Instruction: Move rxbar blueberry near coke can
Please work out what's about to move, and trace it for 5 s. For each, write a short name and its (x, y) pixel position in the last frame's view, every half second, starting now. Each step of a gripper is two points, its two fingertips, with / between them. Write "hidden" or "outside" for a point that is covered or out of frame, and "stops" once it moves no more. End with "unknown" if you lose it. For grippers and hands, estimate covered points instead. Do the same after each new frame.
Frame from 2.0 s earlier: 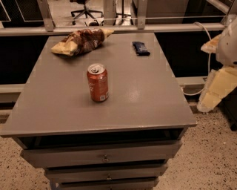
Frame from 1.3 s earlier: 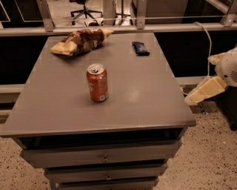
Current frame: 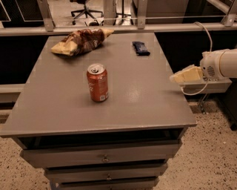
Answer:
blue rxbar blueberry bar: (141, 49) (141, 49) (141, 49) (141, 49) (141, 49) (141, 49) (139, 48) (138, 48) (137, 48) stops
gripper with yellow fingers: (171, 79)/(203, 54) (163, 74)/(196, 52) (152, 70)/(186, 50) (140, 67)/(174, 48) (130, 63)/(163, 46) (125, 63)/(157, 46) (124, 63)/(155, 47) (124, 62)/(154, 47) (125, 61)/(154, 47) stops

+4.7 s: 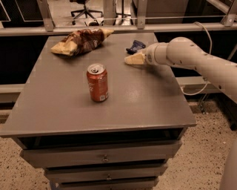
gripper with yellow fingers: (125, 60)/(153, 46) (125, 60)/(153, 46) (125, 59)/(153, 46) (126, 59)/(152, 47) (126, 58)/(151, 47) (127, 58)/(151, 47) (128, 57)/(150, 47) (128, 57)/(150, 47) (128, 57)/(150, 47) (128, 57)/(148, 47) (128, 56)/(147, 47)

